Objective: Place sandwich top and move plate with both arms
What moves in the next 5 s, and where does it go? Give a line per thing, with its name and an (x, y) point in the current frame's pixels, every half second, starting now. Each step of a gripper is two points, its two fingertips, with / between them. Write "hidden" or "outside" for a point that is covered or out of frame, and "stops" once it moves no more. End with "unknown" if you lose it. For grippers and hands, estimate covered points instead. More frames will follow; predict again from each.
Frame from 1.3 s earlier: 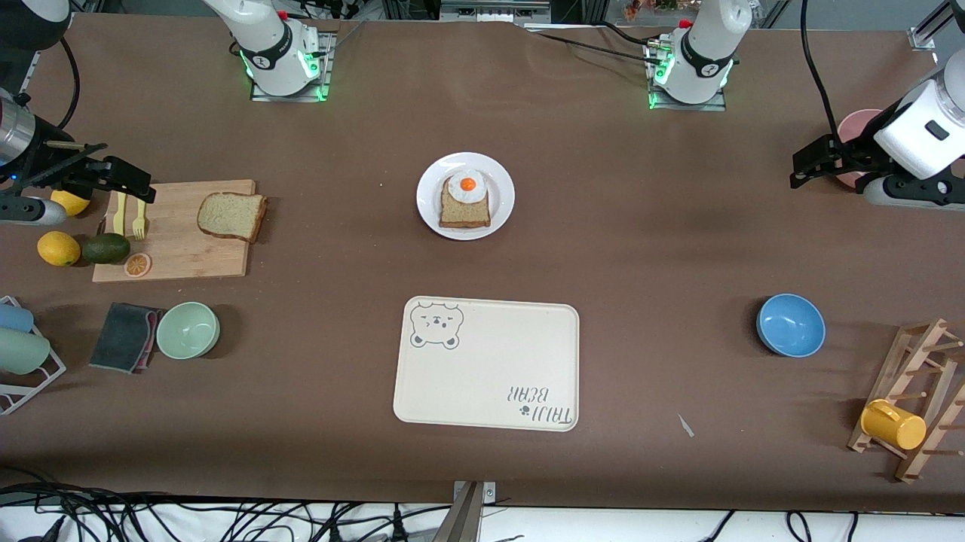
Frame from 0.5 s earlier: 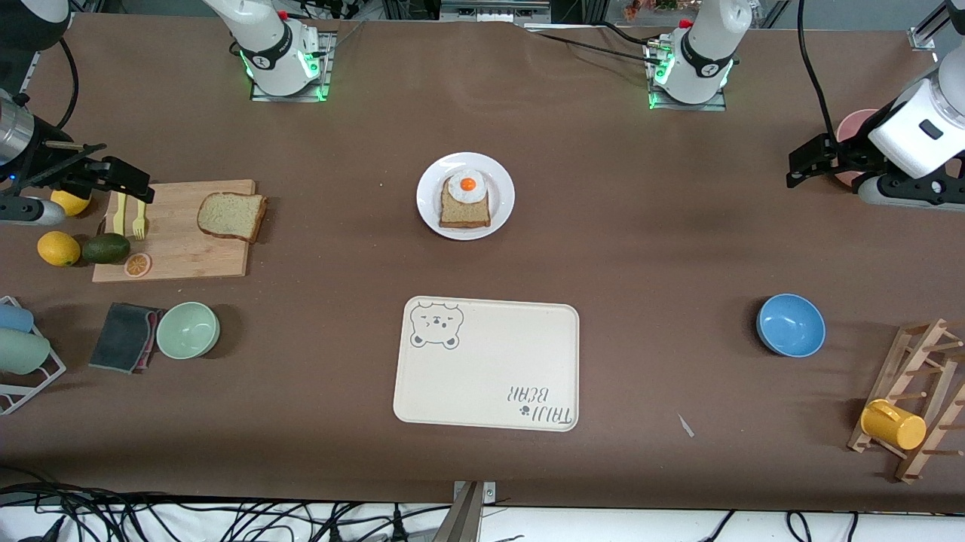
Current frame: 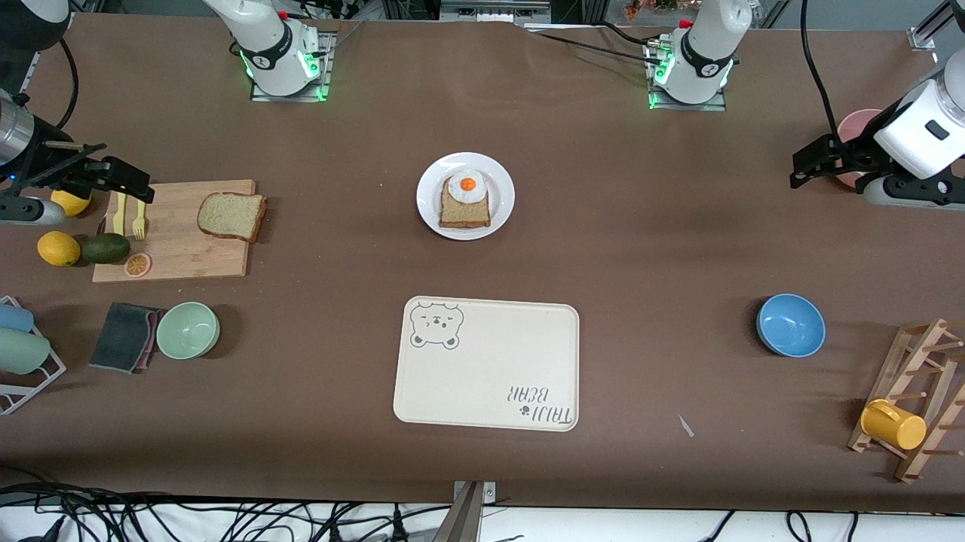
robot's right gripper: (92, 194)/(149, 197) (92, 193)/(150, 197) (94, 194)/(152, 197) (95, 195)/(152, 198) (95, 194)/(152, 198) (142, 211)/(194, 213) (202, 212)/(250, 217) (223, 200)/(266, 208) (235, 206)/(275, 216) (234, 203)/(272, 213) (228, 200)/(265, 211)

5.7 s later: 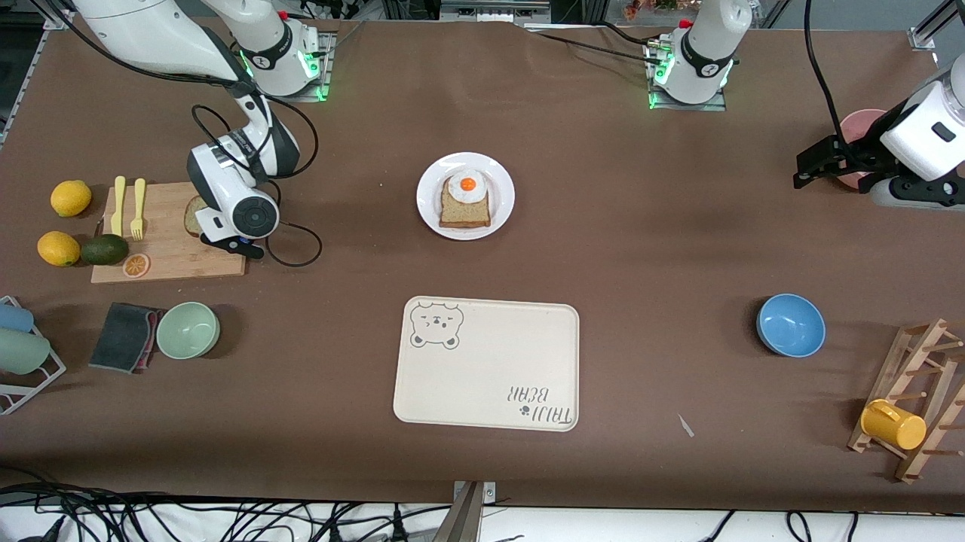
top bread slice: (216, 215) hidden (324, 215) (368, 207) (425, 197) (463, 190) (467, 190) stops
robot's left gripper: (798, 182)/(857, 186) (800, 182)/(859, 186) (800, 183)/(859, 187) (800, 183)/(859, 187) (800, 183)/(859, 187) (800, 183)/(859, 187) (800, 182)/(859, 186) (800, 182)/(859, 186) (799, 186)/(857, 189) (766, 187)/(821, 192) (719, 218)/(769, 225)
robot's right gripper: (238, 203)/(243, 205) (250, 202)/(254, 203) (322, 194)/(326, 195) (407, 157)/(411, 158) (472, 155)/(476, 156) (476, 164)/(479, 165) (472, 167)/(496, 174) (420, 200)/(463, 217) (326, 235)/(371, 255) (230, 242)/(282, 258) (126, 210)/(179, 224)

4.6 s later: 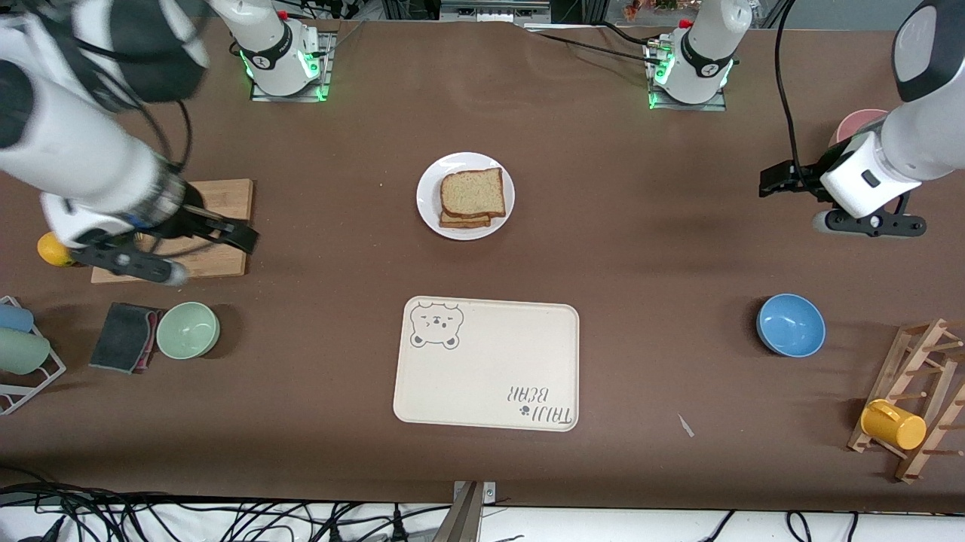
robot's left gripper: (763, 190)/(817, 195) (696, 222)/(744, 231) (634, 232)/(674, 240) (552, 225)/(586, 231) (510, 207)/(541, 211) (507, 202)/(527, 206) (501, 197)/(520, 200) (495, 191)/(513, 194) (501, 191)/(506, 192) stops
robot's right gripper: (198, 233)/(251, 248) (110, 209)/(161, 224) (80, 174)/(130, 192) (115, 180)/(165, 194) (87, 180)/(142, 189) (89, 182)/(144, 189) (93, 184)/(148, 191) stops

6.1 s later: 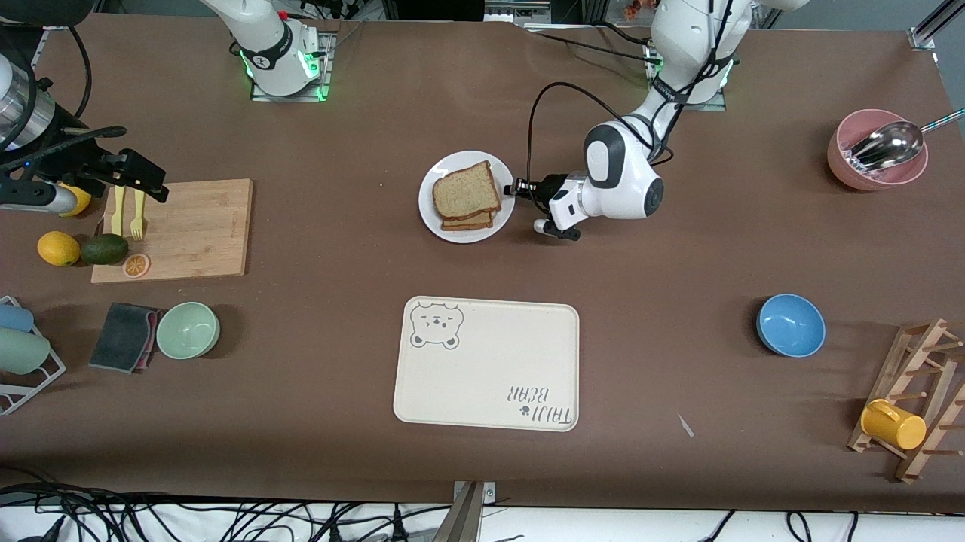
top bread slice: (466, 190) (471, 197) (473, 216) (467, 267) (461, 318) (459, 330) stops
white plate: (467, 196) (471, 204) (472, 223) (465, 274) (458, 325) (456, 335) stops
bottom bread slice: (466, 206) (470, 214) (472, 232) (467, 284) (462, 336) (461, 347) stops
robot's left gripper: (504, 190)/(506, 190) (514, 196)/(515, 197) (513, 209)/(514, 210) (513, 267)/(514, 267) (500, 311)/(501, 312) (503, 323)/(504, 323) (498, 321)/(499, 321) (488, 316)/(498, 319) (516, 316)/(534, 324) (554, 285)/(580, 296) (621, 239)/(659, 256)

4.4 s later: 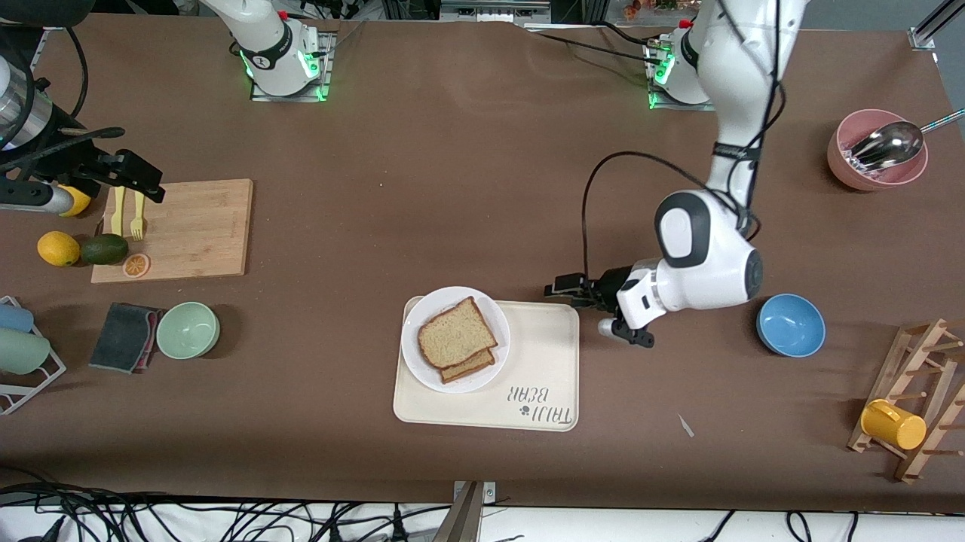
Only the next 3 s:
robot's left gripper: (545, 292)/(569, 302) (603, 250)/(638, 265) (700, 209)/(748, 227) (766, 190)/(821, 202) (772, 203)/(832, 213) (785, 198)/(847, 203) (790, 175)/(854, 178)

